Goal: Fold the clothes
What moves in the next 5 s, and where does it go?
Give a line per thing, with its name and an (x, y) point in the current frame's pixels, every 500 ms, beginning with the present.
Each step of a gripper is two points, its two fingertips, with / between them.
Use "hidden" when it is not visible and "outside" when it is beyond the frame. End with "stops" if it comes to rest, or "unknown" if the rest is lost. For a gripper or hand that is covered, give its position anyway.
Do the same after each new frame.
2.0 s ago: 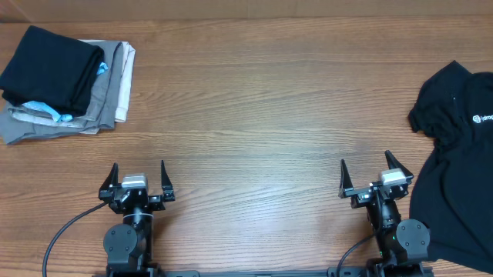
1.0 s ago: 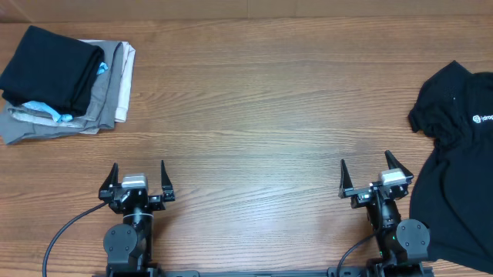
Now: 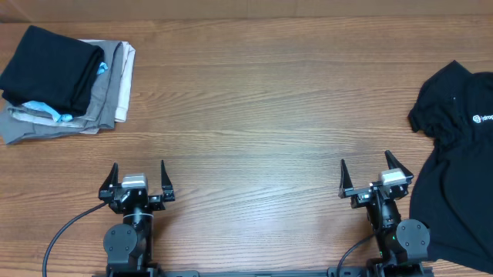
robot's right gripper: (343, 162)/(385, 153) (343, 162)/(386, 153) (343, 162)/(386, 153) (343, 162)/(386, 153) (343, 162)/(385, 153) (345, 159)/(388, 150) (362, 158)/(404, 157) (388, 129)/(433, 136) (366, 109)/(409, 120) (423, 117)/(432, 122) (429, 119)/(431, 120)

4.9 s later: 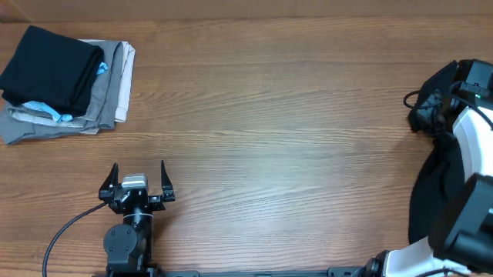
black polo shirt with white logo: (461, 165) (461, 165) (461, 165) (447, 158) (408, 150) (408, 150) (408, 150) (408, 150) (408, 150) (397, 153) (385, 155)
robot's right gripper: (433, 117)/(435, 118) (413, 116)/(427, 126) (412, 119)/(412, 119) (349, 115)/(349, 115) (241, 128)/(257, 126) (272, 139)/(287, 138) (284, 147)/(293, 146) (294, 143)/(308, 142) (297, 149)/(312, 148) (252, 169)/(269, 168) (227, 175)/(243, 170)

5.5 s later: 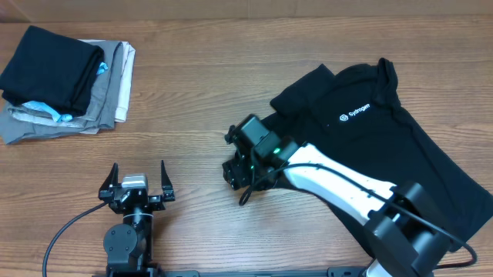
robot's right gripper: (227, 181)/(248, 170) (240, 168)/(263, 157) (254, 165)/(259, 164) (279, 151)/(279, 151) (254, 160)/(254, 160) (268, 152)/(269, 152) (272, 147)/(273, 147) (267, 150)/(267, 150) (264, 153)/(265, 153) (272, 150)/(276, 147) (273, 152)/(278, 149)

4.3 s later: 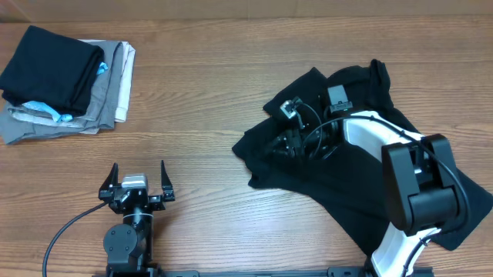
robot's left gripper: (116, 165)/(160, 162) (116, 165)/(160, 162) (116, 165)/(160, 162) (116, 165)/(160, 162) (116, 165)/(160, 162) (116, 165)/(160, 162) (116, 165)/(160, 162) (116, 165)/(160, 162) (140, 164)/(182, 171) (163, 169)/(201, 177) (213, 152)/(242, 169)
robot's right gripper: (268, 151)/(271, 149) (272, 150)/(277, 148) (274, 162)/(281, 160) (250, 183)/(259, 177) (256, 173)/(256, 173) (271, 144)/(271, 144) (273, 146)/(289, 143) (288, 124)/(321, 125) stops

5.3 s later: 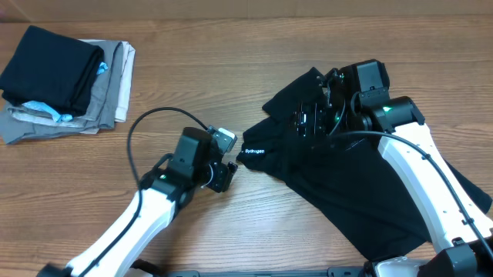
black polo shirt with white logo: (368, 160) (368, 160) (368, 160) (368, 160) (368, 160) (366, 160) (364, 161) (364, 161) (364, 161) (359, 163) (353, 165)
robot's left gripper: (215, 157)/(235, 168) (223, 154)/(242, 165) (230, 157)/(246, 169) (229, 154)/(244, 165) (238, 155)/(239, 155) (208, 161)/(209, 162) (174, 172)/(198, 170) (226, 154)/(243, 155) (252, 177)/(257, 177) (245, 200)/(254, 199) (228, 178)/(243, 178)

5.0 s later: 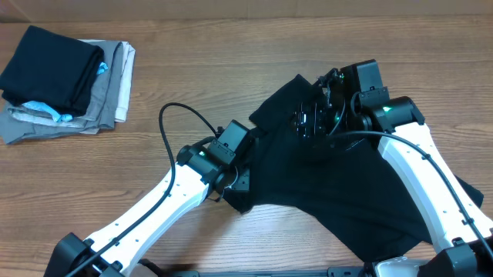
black polo shirt with white logo: (353, 165) (353, 165) (347, 165) (327, 164) (327, 164) (327, 164) (323, 162) (303, 152) (252, 134) (248, 132) (248, 132)
robot's left gripper: (228, 178)/(243, 178) (221, 178)/(224, 178) (200, 176)/(201, 176) (184, 169)/(184, 169) (220, 79)/(222, 79) (277, 102)/(278, 102) (274, 112)/(274, 112) (252, 106)/(255, 106) (178, 89)/(183, 87) (163, 49)/(182, 42) (145, 59)/(182, 44)

